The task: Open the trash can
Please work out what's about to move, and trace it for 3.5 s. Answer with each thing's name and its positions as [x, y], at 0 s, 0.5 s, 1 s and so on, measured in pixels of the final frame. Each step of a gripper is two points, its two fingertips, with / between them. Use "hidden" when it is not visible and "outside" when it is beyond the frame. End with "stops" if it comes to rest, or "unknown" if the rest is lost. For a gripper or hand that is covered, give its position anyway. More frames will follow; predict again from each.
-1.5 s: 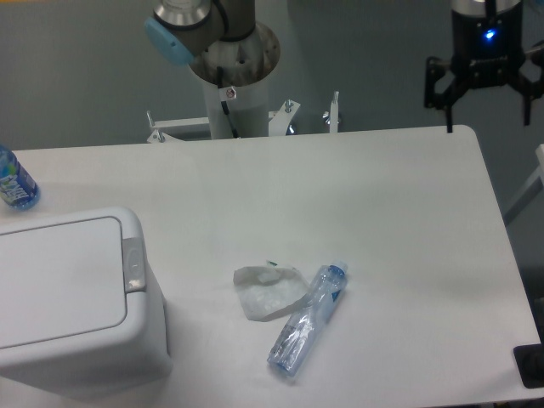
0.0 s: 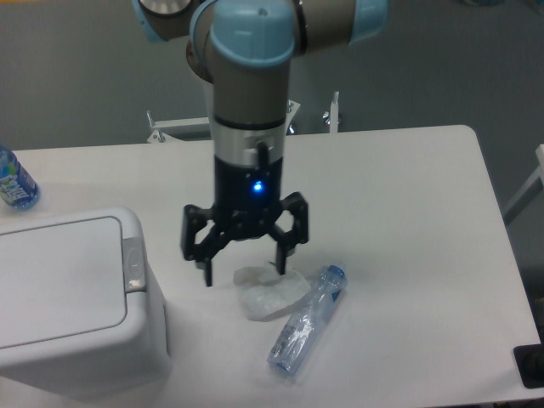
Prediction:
gripper: [275, 271]/[208, 282] [231, 275]/[164, 282] [208, 268]/[141, 273] [202, 270]/[135, 274] [205, 271]/[138, 275] [212, 269]/[145, 274] [214, 271]/[147, 277] [228, 271]/[160, 277]

